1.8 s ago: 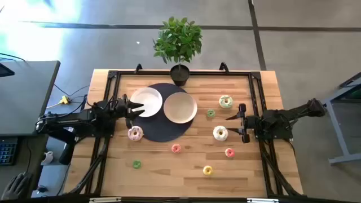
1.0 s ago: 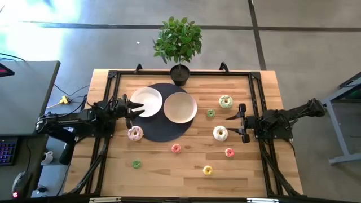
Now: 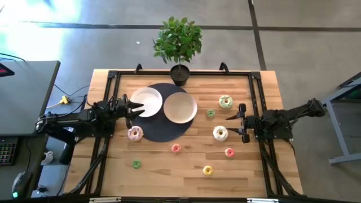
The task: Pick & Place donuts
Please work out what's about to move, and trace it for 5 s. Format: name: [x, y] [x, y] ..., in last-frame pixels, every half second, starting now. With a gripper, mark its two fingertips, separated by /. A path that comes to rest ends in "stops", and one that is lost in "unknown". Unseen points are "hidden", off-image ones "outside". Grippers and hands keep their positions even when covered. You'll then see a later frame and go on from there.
robot's left gripper: [144, 106]/[145, 111] [144, 106]/[145, 111] [144, 106]/[145, 111] [144, 108]/[145, 113] [144, 108]/[145, 113] [144, 108]/[145, 113] [144, 107]/[145, 111] [142, 102]/[142, 106] [139, 101]/[138, 105] stops
robot's right gripper: [226, 129]/[225, 120] [226, 129]/[225, 120] [226, 129]/[225, 120] [226, 129]/[225, 120] [226, 130]/[225, 122] [226, 130]/[226, 121] [229, 132]/[227, 124] [226, 111]/[229, 104] [223, 111]/[226, 105] [224, 108]/[228, 103] [223, 108]/[226, 104]

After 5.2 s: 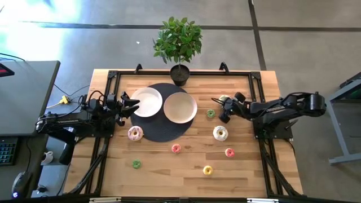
large green-iced donut: [225, 101] [203, 101] [190, 100] [188, 102] stops
large pink-iced donut: [135, 133] [135, 133] [135, 133] [135, 133] [135, 133] [135, 133] [135, 133] [135, 133] [139, 131] [159, 116] [172, 107]
robot's left gripper: [140, 101]/[139, 106] [139, 98]/[139, 103] [139, 98]/[139, 103] [140, 99]/[140, 103] [141, 102]/[141, 105] [146, 106]/[146, 110] [144, 125]/[147, 129] [138, 131]/[142, 134] [139, 134]/[142, 137] [155, 128]/[155, 128] [177, 107]/[177, 108]
robot's right gripper: [223, 105]/[224, 104] [201, 104]/[201, 104] [188, 105]/[188, 105] [188, 108]/[189, 105] [185, 110]/[187, 104] [181, 114]/[183, 108] [182, 116]/[183, 110] [182, 116]/[183, 110] [182, 116]/[183, 110] [197, 111]/[200, 105] [214, 106]/[218, 101]

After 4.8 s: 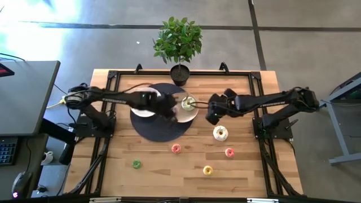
large pink-iced donut: [171, 107] [172, 106] [174, 105] [175, 103] [178, 103] [179, 103] [180, 103] hidden hidden hidden hidden
robot's left gripper: [176, 114]/[176, 114] [177, 104]/[177, 104] [177, 105]/[178, 106] [176, 103]/[179, 106] [183, 103]/[185, 106] [181, 103]/[183, 106] [183, 104]/[185, 107] [180, 104]/[182, 107] [180, 103]/[182, 107] [180, 106]/[182, 109] [176, 103]/[178, 107]
robot's right gripper: [213, 106]/[217, 101] [214, 106]/[218, 101] [213, 105]/[217, 100] [213, 104]/[217, 100] [200, 102]/[203, 97] [191, 101]/[193, 97] [185, 102]/[188, 98] [183, 102]/[185, 98] [183, 102]/[186, 98] [182, 106]/[184, 102] [183, 106]/[184, 102]

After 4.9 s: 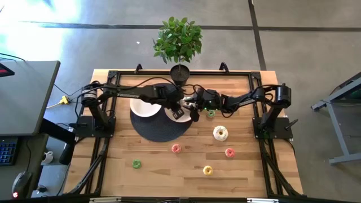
large white-iced donut: [221, 133] [221, 133] [221, 133] [221, 133] [221, 133] [221, 133] [220, 132] [210, 125] [196, 117] [186, 112] [187, 111]
robot's left gripper: [178, 104]/[180, 107] [181, 104]/[183, 108] [176, 104]/[179, 108] [174, 105]/[177, 109] [174, 110]/[176, 114] [167, 121]/[169, 125] [167, 123]/[169, 127] [160, 115]/[162, 119] [157, 112]/[160, 116] stops
robot's right gripper: [183, 107]/[184, 102] [183, 104]/[185, 99] [185, 102]/[187, 98] [191, 103]/[193, 98] [211, 122]/[212, 117] [220, 129]/[221, 124] [222, 131]/[223, 127] [199, 114]/[199, 113] [186, 104]/[186, 104] [186, 112]/[186, 109] [186, 111]/[188, 105]

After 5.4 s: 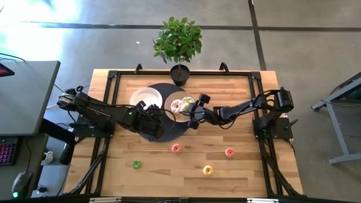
small green donut: hidden hidden hidden [210, 113] [210, 113] [210, 113] [183, 112] [161, 109] [154, 106] stops
robot's left gripper: [157, 113]/[161, 117] [158, 113]/[161, 116] [153, 112]/[156, 116] [129, 102]/[133, 106] [140, 114]/[142, 117] [145, 117]/[147, 121] [145, 118]/[147, 122] [146, 121]/[146, 125] stops
robot's right gripper: [187, 110]/[190, 104] [188, 109]/[190, 104] [206, 118]/[208, 111] [211, 121]/[213, 115] [210, 117]/[212, 112] [209, 118]/[210, 114] [184, 111]/[185, 110] [154, 108]/[154, 108] [153, 109]/[154, 106] [159, 114]/[159, 109] [175, 152]/[174, 148]

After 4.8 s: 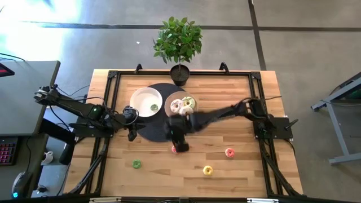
small red donut: [176, 148] [172, 146] [168, 145] [161, 134] [155, 108] [156, 101] [155, 98] [153, 95] stops
robot's left gripper: [145, 122]/[146, 126] [145, 122]/[146, 126] [145, 122]/[146, 126] [145, 122]/[146, 126] [145, 121]/[146, 125] [145, 121]/[146, 125] [145, 121]/[146, 125] [145, 125]/[146, 129] [138, 157]/[139, 160] [139, 161]/[139, 166] [140, 160]/[141, 164]
robot's right gripper: [173, 141]/[172, 136] [176, 147]/[176, 143] [176, 150]/[176, 149] [160, 136]/[160, 136] [154, 101]/[154, 101] [156, 100]/[156, 100] [156, 103]/[157, 100] [156, 119]/[157, 116] [179, 132]/[178, 128] [183, 128]/[183, 124] [182, 128]/[182, 124]

